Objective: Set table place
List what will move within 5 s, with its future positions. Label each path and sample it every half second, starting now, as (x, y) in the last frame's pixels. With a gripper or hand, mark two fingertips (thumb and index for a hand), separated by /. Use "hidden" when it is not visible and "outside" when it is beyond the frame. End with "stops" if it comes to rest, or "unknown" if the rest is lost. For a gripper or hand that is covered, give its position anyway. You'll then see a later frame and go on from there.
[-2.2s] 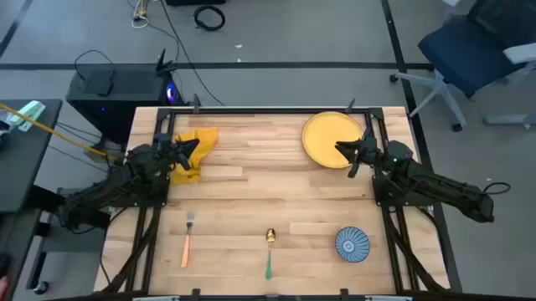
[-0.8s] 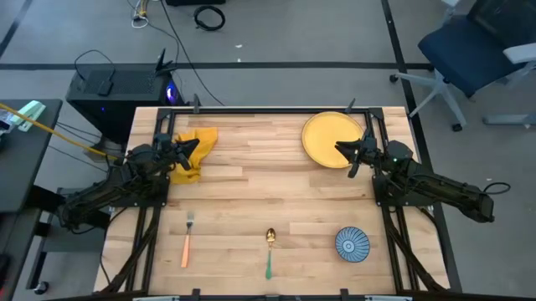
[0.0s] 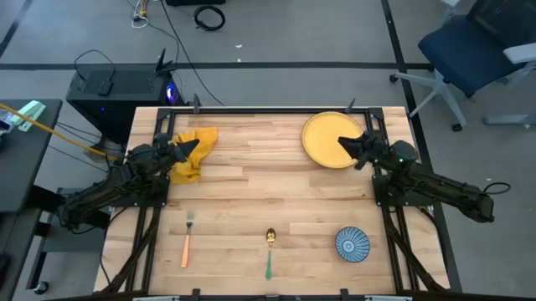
human hand: outside outside outside outside outside (367, 290)/(378, 287) (363, 283)/(374, 279) (362, 280)/(372, 278) (365, 281)/(374, 279) (368, 282)/(377, 280) (367, 286)/(376, 284)
robot's right gripper: (339, 139)/(339, 137) (389, 119)/(386, 117) (364, 90)/(364, 88) (348, 96)/(351, 96) (345, 109)/(349, 110) (348, 114)/(351, 115) (343, 114)/(346, 115) (344, 111)/(345, 111) (347, 113)/(347, 113) (351, 114)/(351, 114) (351, 116)/(351, 116)

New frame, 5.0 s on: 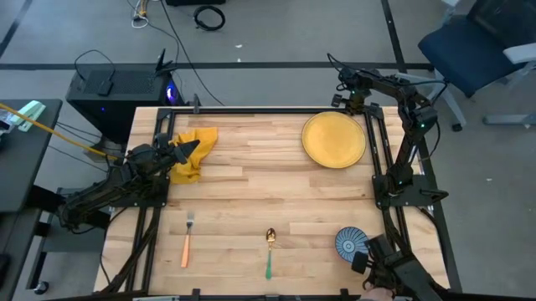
yellow plate: (333, 140) (333, 140) (333, 140) (332, 141) (332, 142) (331, 143) (318, 153) (302, 165) (292, 173) (282, 181) (282, 181)
robot's right gripper: (351, 116)/(351, 116) (351, 116)/(351, 116) (351, 120)/(351, 120) (341, 126)/(341, 126) (335, 130)/(335, 130) (336, 139)/(336, 139) (323, 147)/(323, 147) (300, 163)/(300, 163) (286, 173)/(286, 173) (276, 167)/(276, 167) (270, 121)/(271, 121)

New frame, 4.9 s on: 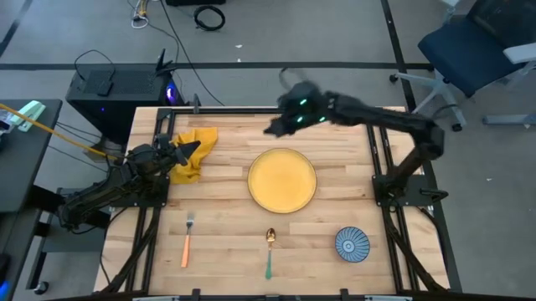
blue patterned bowl: (353, 244) (353, 244) (353, 244) (353, 244) (353, 244) (353, 244) (353, 244) (353, 244) (351, 245) (343, 248) (310, 202)
robot's right gripper: (265, 132)/(265, 132) (330, 121)/(330, 121) (382, 164)/(382, 164) (385, 194)/(386, 193) (382, 232)/(382, 232) (371, 231)/(373, 228) (362, 234)/(366, 229) (358, 238)/(361, 232) (358, 235)/(360, 233) (352, 239)/(352, 238) (315, 198)/(315, 198)

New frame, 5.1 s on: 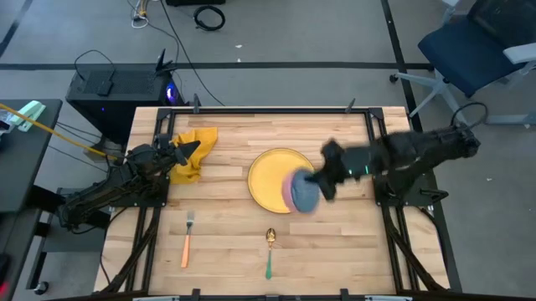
blue patterned bowl: (301, 191) (293, 180) (284, 169) (280, 167) (280, 171) (281, 174) stops
robot's right gripper: (308, 180)/(308, 179) (286, 109)/(287, 109) (291, 153)/(291, 153) (298, 164)/(298, 164) (294, 167)/(295, 167) (293, 173)/(294, 173) stops

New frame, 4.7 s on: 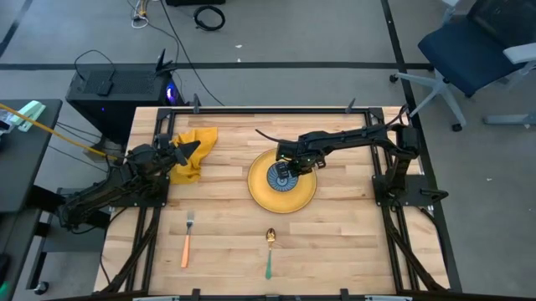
robot's left gripper: (200, 142)/(200, 142) (200, 142)/(200, 142) (200, 142)/(200, 142) (200, 142)/(200, 142) (200, 142)/(200, 142) (199, 140)/(199, 141) (199, 140)/(199, 141) (200, 142)/(200, 142) (199, 139)/(199, 139) (84, 133)/(82, 135) (170, 145)/(170, 145)
robot's right gripper: (294, 175)/(297, 175) (293, 175)/(297, 174) (293, 175)/(297, 174) (294, 171)/(299, 170) (305, 155)/(309, 154) (344, 175)/(344, 172) (326, 223)/(325, 217) (379, 159)/(374, 154) (379, 164)/(375, 157) stops

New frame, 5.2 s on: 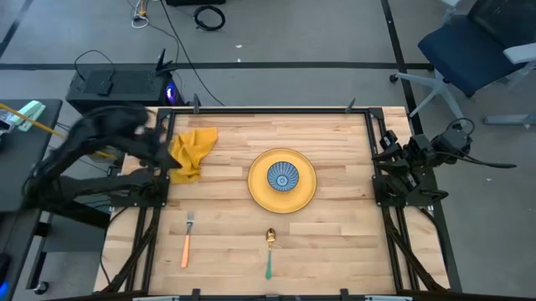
fork with orange handle: (188, 239) (188, 239) (188, 239) (188, 239) (188, 239) (188, 239) (188, 239) (188, 240) (195, 239) (209, 207) (214, 162)
robot's left gripper: (182, 168)/(183, 168) (203, 203)/(204, 203) (184, 234)/(186, 235) (182, 237)/(183, 237) (184, 238)/(186, 239) (184, 241)/(192, 242) (181, 240)/(191, 241) (184, 240)/(187, 240) (196, 247)/(198, 248) (208, 212)/(211, 213) (211, 141)/(213, 141)

